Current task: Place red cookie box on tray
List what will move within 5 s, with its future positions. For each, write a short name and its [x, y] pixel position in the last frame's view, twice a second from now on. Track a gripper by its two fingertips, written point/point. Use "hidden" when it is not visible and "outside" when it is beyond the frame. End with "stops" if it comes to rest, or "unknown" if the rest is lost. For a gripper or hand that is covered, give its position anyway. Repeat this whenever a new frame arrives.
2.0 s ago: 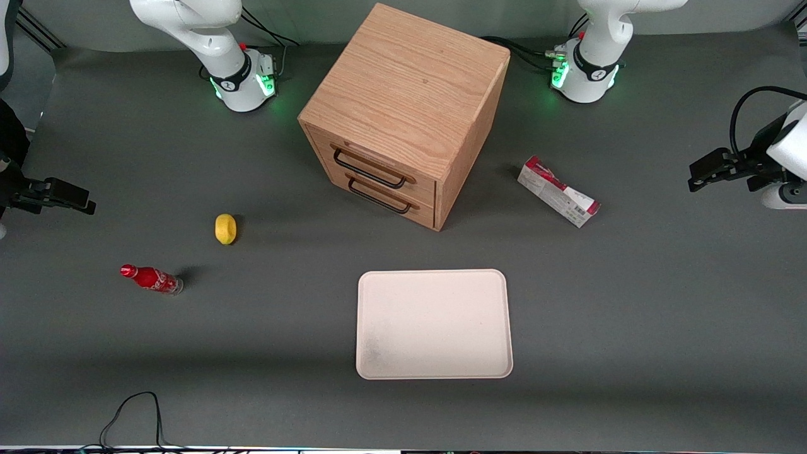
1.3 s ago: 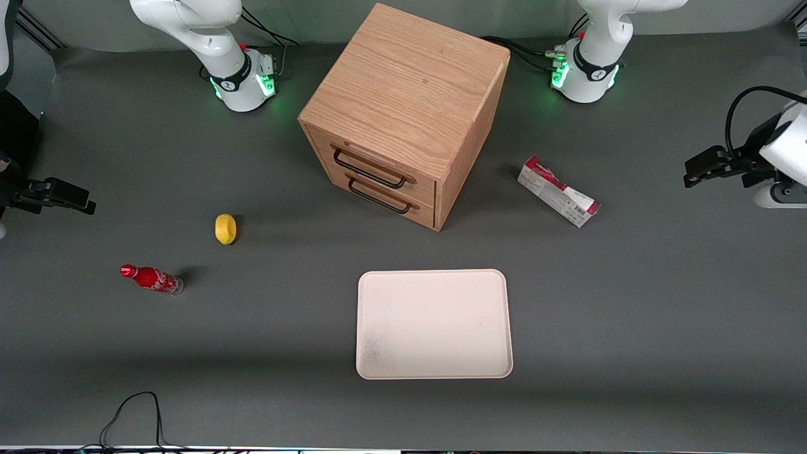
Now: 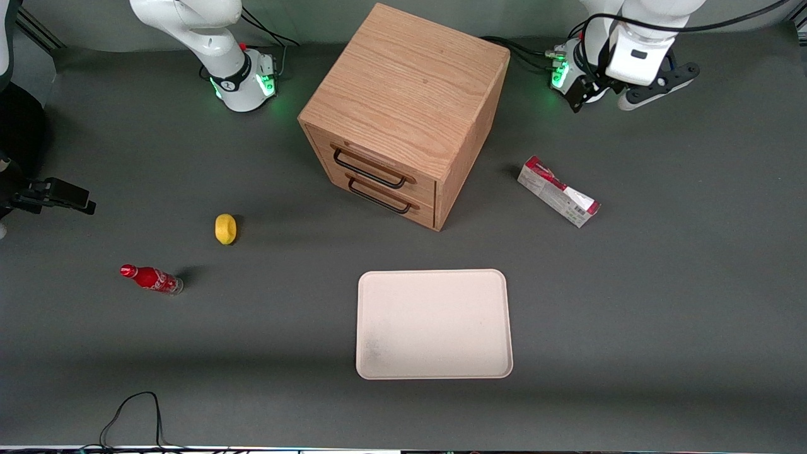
red and white cookie box: [559, 192] [559, 192] [559, 192] [559, 192] [559, 192] [559, 193] [558, 195] [576, 184] [617, 156] [629, 181] [609, 223]
gripper: [575, 109]/[613, 91] [587, 131]/[607, 100] [575, 165]/[590, 137] [557, 192]/[571, 165] [551, 201]/[566, 175] [551, 201]/[559, 187] [556, 193]/[556, 193] [572, 188]/[572, 187] [611, 153]/[611, 152] [652, 148]/[653, 147] [599, 223]/[601, 223]

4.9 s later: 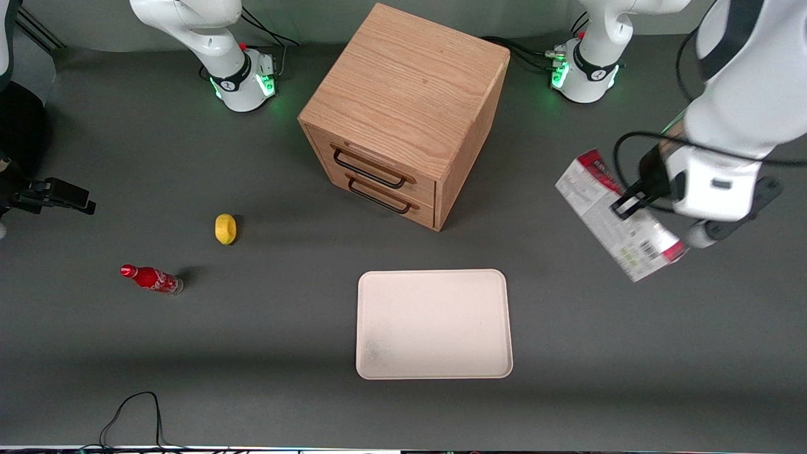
red and white cookie box: [620, 216] [570, 246] [530, 271] [513, 292] [502, 311] [498, 317] stops
gripper: [618, 212]/[619, 212] [553, 253]/[554, 252] [529, 264]/[531, 264] [508, 293]/[509, 293] [500, 314]/[501, 313] [497, 316]/[499, 316] [490, 316]/[504, 315] [489, 315]/[528, 311] [517, 264]/[568, 258] [565, 207]/[623, 199] [644, 193]/[701, 186]

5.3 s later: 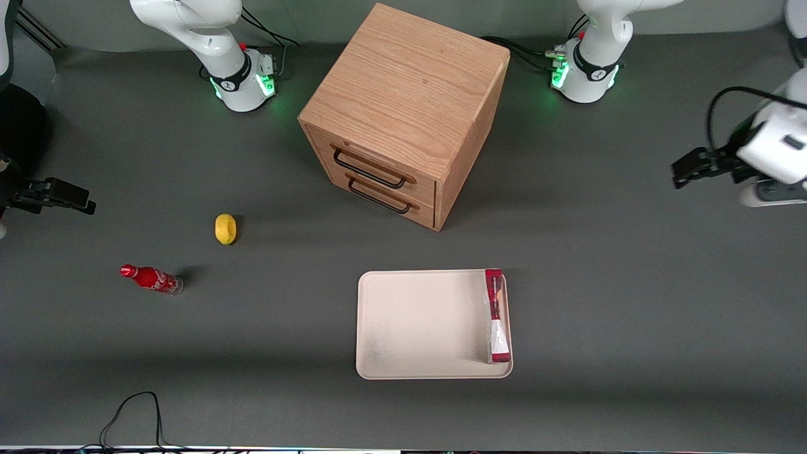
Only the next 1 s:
gripper: [678, 184]/[732, 178] [704, 180]/[759, 175] [702, 182]/[757, 180]

